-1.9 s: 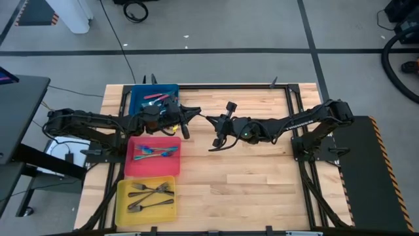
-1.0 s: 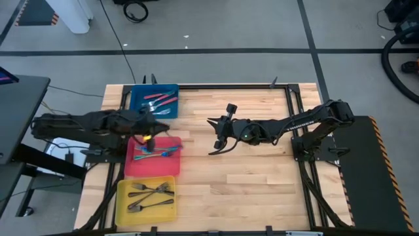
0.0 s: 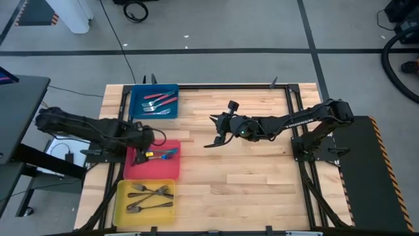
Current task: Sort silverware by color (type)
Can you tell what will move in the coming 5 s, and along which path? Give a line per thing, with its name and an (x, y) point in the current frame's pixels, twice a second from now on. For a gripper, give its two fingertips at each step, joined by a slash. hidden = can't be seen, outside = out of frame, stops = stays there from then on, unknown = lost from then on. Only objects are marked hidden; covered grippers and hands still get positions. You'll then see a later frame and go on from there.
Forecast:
robot's left gripper: (148, 146)/(149, 147) (157, 148)/(158, 153) (168, 148)/(168, 153) (153, 134)/(152, 140) (148, 133)/(147, 139) (162, 141)/(161, 147) (166, 145)/(165, 151) (166, 145)/(165, 151) (166, 146)/(165, 151) (166, 145)/(165, 150) (163, 142)/(161, 147)
robot's right gripper: (210, 117)/(211, 115) (211, 116)/(212, 114) (215, 117)/(215, 116) (224, 118)/(224, 116) (246, 133)/(245, 131) (251, 139)/(250, 137) (251, 145)/(250, 143) (250, 151)/(249, 149) (251, 152)/(250, 150) (249, 146)/(249, 144) (264, 136)/(263, 134)

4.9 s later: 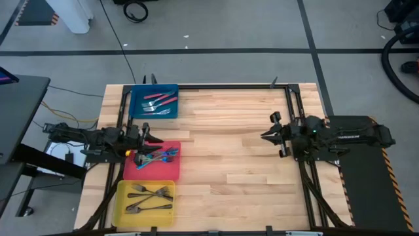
robot's right gripper: (261, 137)/(260, 135) (278, 131)/(278, 129) (285, 130)/(284, 128) stops

